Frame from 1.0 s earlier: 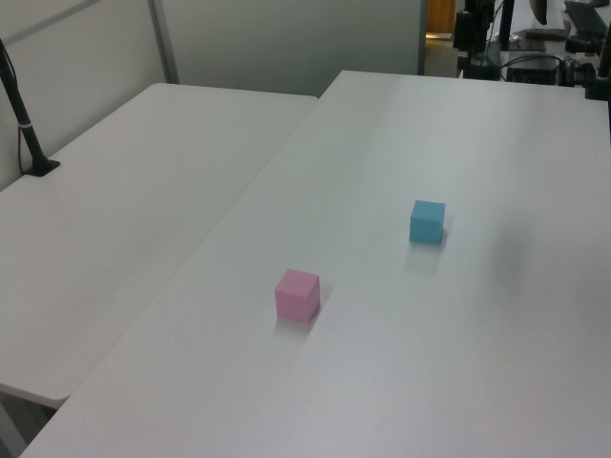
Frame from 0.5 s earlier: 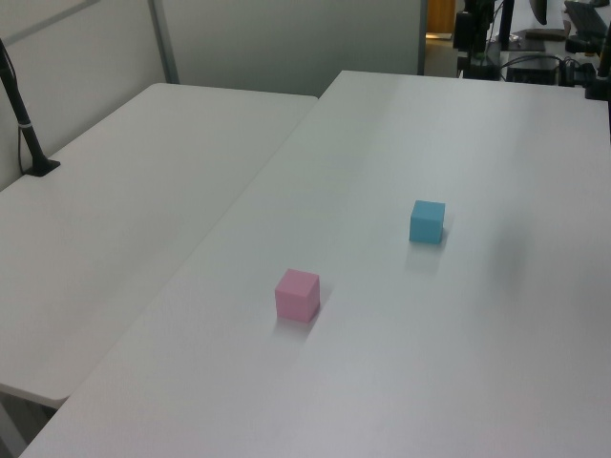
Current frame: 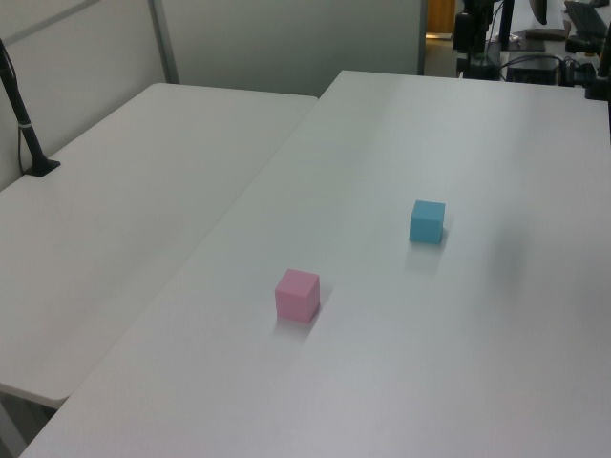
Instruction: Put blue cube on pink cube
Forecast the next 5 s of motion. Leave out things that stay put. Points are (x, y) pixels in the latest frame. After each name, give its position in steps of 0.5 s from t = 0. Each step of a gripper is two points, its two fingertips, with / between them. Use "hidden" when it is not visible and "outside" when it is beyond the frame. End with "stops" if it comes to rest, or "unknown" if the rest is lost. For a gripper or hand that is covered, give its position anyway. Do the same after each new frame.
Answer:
blue cube: (428, 222) (428, 222) (428, 222) (428, 222) (428, 220) (432, 222) (433, 222) (433, 223) (433, 215) (433, 166) (420, 125)
gripper: (478, 53)/(463, 71) (463, 79)/(453, 100) (437, 148)/(428, 171) (430, 196)/(421, 221) (431, 201)/(425, 228) (429, 200)/(422, 226) (431, 200)/(425, 227) (434, 208)/(431, 233) (435, 215)/(433, 234) (435, 159)/(432, 176) (435, 97)/(431, 112)

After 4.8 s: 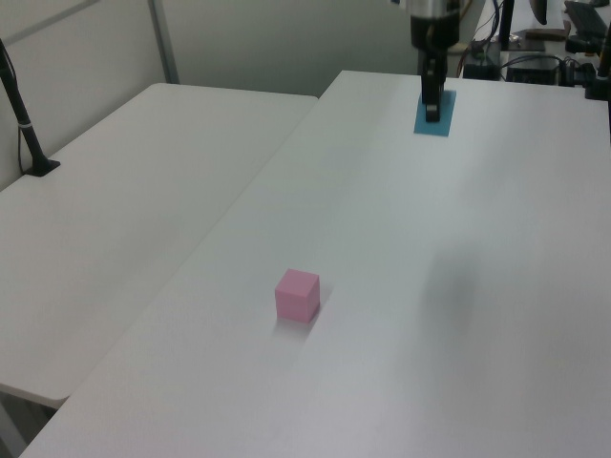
blue cube: (435, 113) (400, 143) (363, 176) (326, 220) (309, 238) (305, 255) (302, 266) (297, 269) stops
gripper: (437, 107)/(433, 123) (420, 107)/(415, 121) (368, 167)/(359, 184) (332, 211)/(320, 231) (316, 226)/(303, 245) (311, 243)/(298, 263) (308, 251)/(294, 270) (311, 252)/(293, 278) (311, 214)/(289, 241) (399, 85)/(383, 107) (468, 34)/(454, 51)

